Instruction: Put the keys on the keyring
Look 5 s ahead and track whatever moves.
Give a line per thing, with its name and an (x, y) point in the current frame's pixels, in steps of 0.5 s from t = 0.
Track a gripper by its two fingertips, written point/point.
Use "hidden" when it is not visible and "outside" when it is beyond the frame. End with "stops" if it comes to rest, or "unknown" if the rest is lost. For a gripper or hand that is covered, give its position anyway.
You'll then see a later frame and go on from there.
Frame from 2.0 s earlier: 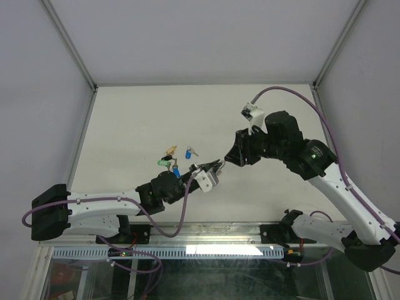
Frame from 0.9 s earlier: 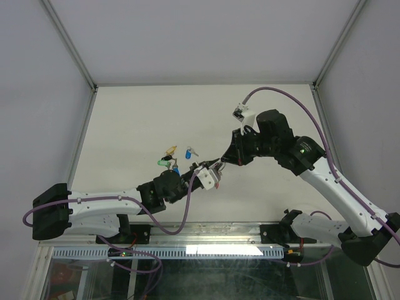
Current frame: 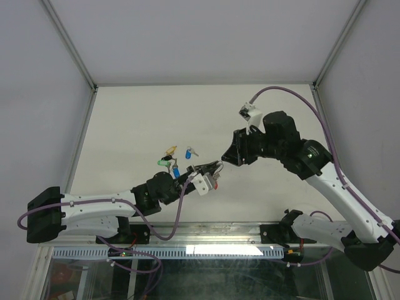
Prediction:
key with green tag: hidden (201, 178) (201, 178) (201, 178) (201, 178) (201, 177) (202, 177) (203, 175) (204, 173) (215, 162) (223, 157)
metal wire keyring: (219, 167) (209, 157) hidden hidden (170, 177) (168, 178) (168, 178) (169, 178) (170, 178) hidden (202, 159)
key with red tag: (216, 182) hidden hidden (176, 180) (174, 182) (170, 182) (171, 182) (171, 182) (172, 183) (178, 184) (196, 181)
robot's left gripper: (219, 163)/(220, 164) (208, 157)/(209, 158) (195, 159)/(196, 160) (172, 157)/(173, 158) (168, 159)/(169, 160) (167, 160)/(169, 160) (168, 160)/(169, 160) (168, 160)/(169, 161) (169, 160)/(170, 161) (177, 164)/(178, 165) (197, 159)/(197, 160)
robot's right gripper: (222, 157)/(229, 154) (229, 151)/(240, 148) (227, 160)/(237, 160) (205, 178)/(214, 180) (195, 173)/(200, 174) (199, 174)/(204, 175) (200, 172)/(205, 173) (201, 173)/(202, 173) (203, 170)/(203, 170) (218, 159)/(218, 159) (228, 151)/(228, 151)

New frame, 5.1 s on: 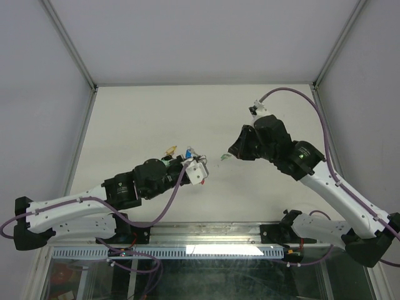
key with green tag: (226, 156) (224, 152) (226, 149) (224, 142) (220, 137) (210, 144) (210, 146) stops
metal wire keyring: (202, 159) (211, 160) (215, 156) (210, 152) (206, 149) stops
robot's left gripper: (201, 159)/(202, 160) (213, 161)/(213, 162) (213, 153)/(214, 154) (210, 150)/(211, 150) stops
robot's right gripper: (230, 149)/(230, 149) (228, 144)/(228, 144) (229, 141)/(229, 141) (232, 127)/(232, 127) (222, 128)/(222, 128) (211, 136)/(211, 136) (214, 138)/(214, 138) (215, 141)/(215, 141) (213, 142)/(213, 142) (213, 144)/(213, 144) (215, 146)/(215, 146)

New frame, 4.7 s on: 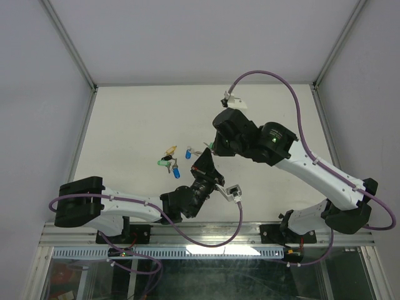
key with green tag: (210, 146) (212, 149) hidden hidden hidden hidden hidden hidden (220, 159) (225, 142) (225, 142)
robot's left gripper: (210, 149)/(210, 150) (210, 150)/(210, 150) (210, 150)/(210, 151) (210, 151)/(210, 151) (210, 150)/(210, 151) (210, 150)/(210, 151) (210, 151)/(210, 151) (212, 150)/(212, 151) (208, 148)/(208, 148) (207, 147)/(207, 148) (201, 144)/(202, 145)
robot's right gripper: (214, 146)/(214, 146) (215, 145)/(215, 145) (213, 144)/(213, 144) (212, 145)/(212, 145) (216, 147)/(216, 147) (218, 148)/(218, 148) (220, 148)/(220, 148) (221, 147)/(221, 147) (234, 145)/(234, 145) (237, 142)/(237, 142) (231, 140)/(237, 140)

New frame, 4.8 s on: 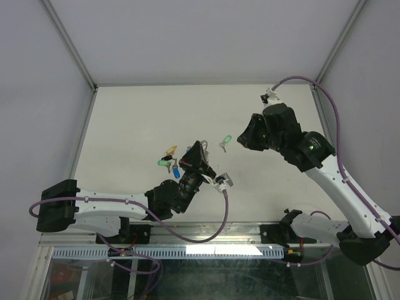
metal wire keyring: (204, 148) (208, 147) (213, 153) (215, 156) (214, 156) (214, 156) (213, 156) (213, 155) (212, 155) (209, 150) (204, 144)
robot's left gripper: (200, 143)/(201, 143) (204, 141)/(205, 142) (214, 149)/(214, 150) (215, 151)/(216, 153) (214, 151)/(215, 152) (212, 148)/(215, 152) (212, 147)/(215, 152) (213, 149)/(214, 151) (213, 150)/(214, 151) (213, 150)/(213, 151) (205, 140)/(205, 141)
robot's right gripper: (238, 139)/(239, 139) (233, 137)/(240, 135) (221, 138)/(228, 135) (214, 149)/(220, 146) (214, 150)/(214, 150) (213, 150)/(213, 150) (213, 150)/(213, 150) (213, 149)/(213, 149) (216, 145)/(222, 142) (220, 143)/(224, 141) (233, 139)/(242, 139)

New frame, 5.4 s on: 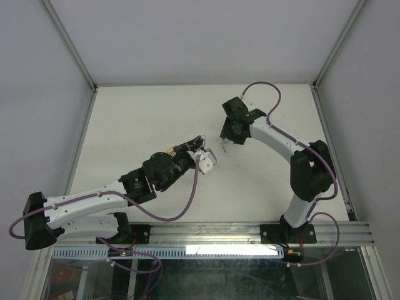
key with green tag: (225, 142) (225, 142) (225, 142) (225, 143) (225, 143) (233, 146) (243, 151) (244, 156) (241, 148) (226, 146) (220, 145)
metal wire keyring: (202, 141) (202, 142) (202, 142) (202, 142) (202, 142) (202, 142) (202, 143) (207, 154) (207, 161) stops
robot's left gripper: (201, 138)/(202, 139) (202, 138)/(202, 140) (202, 139)/(202, 140) (202, 139)/(202, 140) (202, 139)/(202, 140) (201, 138)/(202, 140) (202, 139)/(202, 140) (210, 152)/(210, 154) (210, 160)/(210, 161) (208, 157)/(208, 157) (212, 158)/(212, 159)
robot's right gripper: (225, 138)/(234, 141) (223, 136)/(230, 140) (223, 138)/(229, 141) (225, 140)/(227, 141) (225, 140)/(225, 140) (231, 138)/(231, 138) (245, 146)/(245, 146) (248, 150)/(248, 150) (244, 144)/(244, 144) (233, 137)/(233, 137) (227, 133)/(227, 133)

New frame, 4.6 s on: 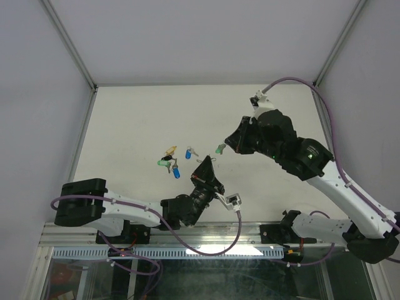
key with green tag: (221, 149) (220, 143) (212, 151) (211, 155) (212, 156) (212, 156) (213, 157) (214, 158) (215, 159) (216, 159) (214, 163)
robot's right gripper: (227, 139)/(227, 139) (224, 135)/(224, 135) (215, 144)/(215, 144) (213, 150)/(213, 150) (214, 152)/(214, 152) (213, 153)/(213, 153) (214, 155)/(214, 155) (217, 157)/(217, 157) (218, 157)/(218, 157) (220, 156)/(220, 156) (227, 154)/(227, 154)

